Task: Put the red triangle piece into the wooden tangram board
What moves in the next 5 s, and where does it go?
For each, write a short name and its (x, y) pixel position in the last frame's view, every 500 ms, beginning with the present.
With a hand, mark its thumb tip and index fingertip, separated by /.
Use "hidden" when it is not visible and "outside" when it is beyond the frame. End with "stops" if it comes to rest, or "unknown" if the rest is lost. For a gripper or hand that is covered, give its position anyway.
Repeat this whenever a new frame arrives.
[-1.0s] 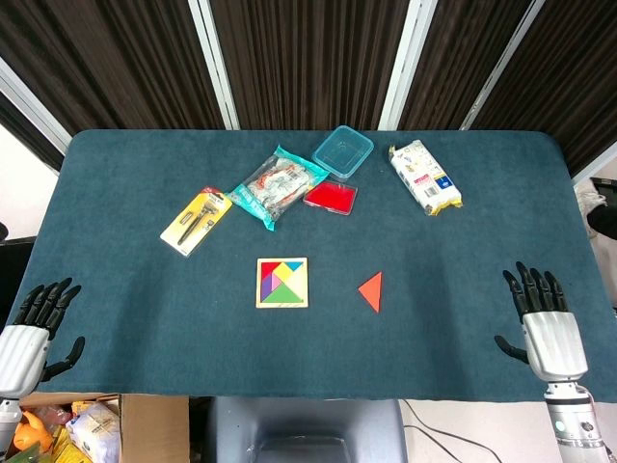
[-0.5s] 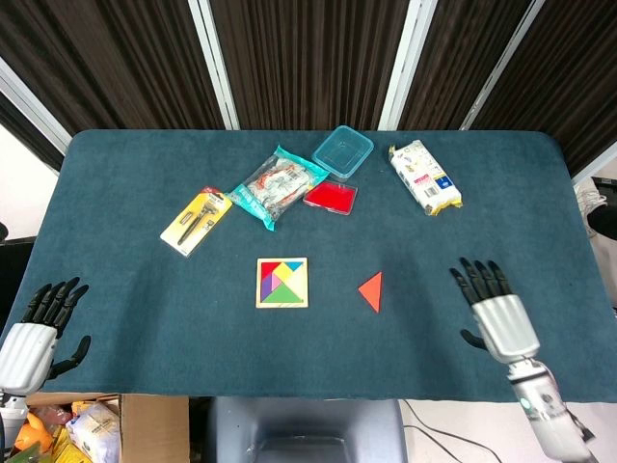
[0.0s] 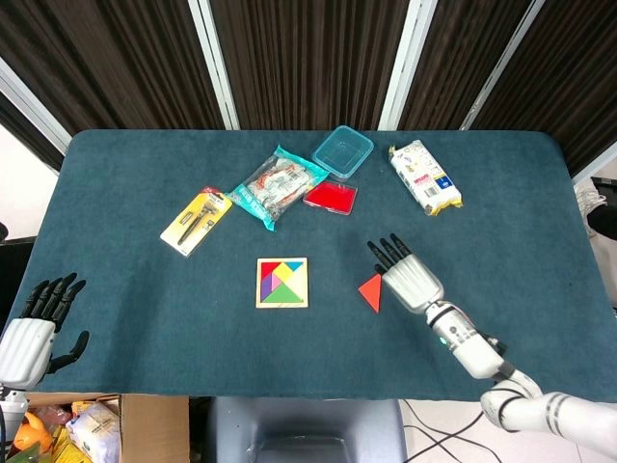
right robot hand: (376, 267)/(368, 242) (361, 273)/(352, 250) (356, 276)/(346, 253) (351, 268)/(340, 243) (299, 260)/(285, 234) (279, 267)/(264, 242) (277, 271)/(261, 246) (276, 273)/(261, 248) (276, 277)/(261, 254) (278, 278)/(263, 254) (281, 277)/(267, 256)

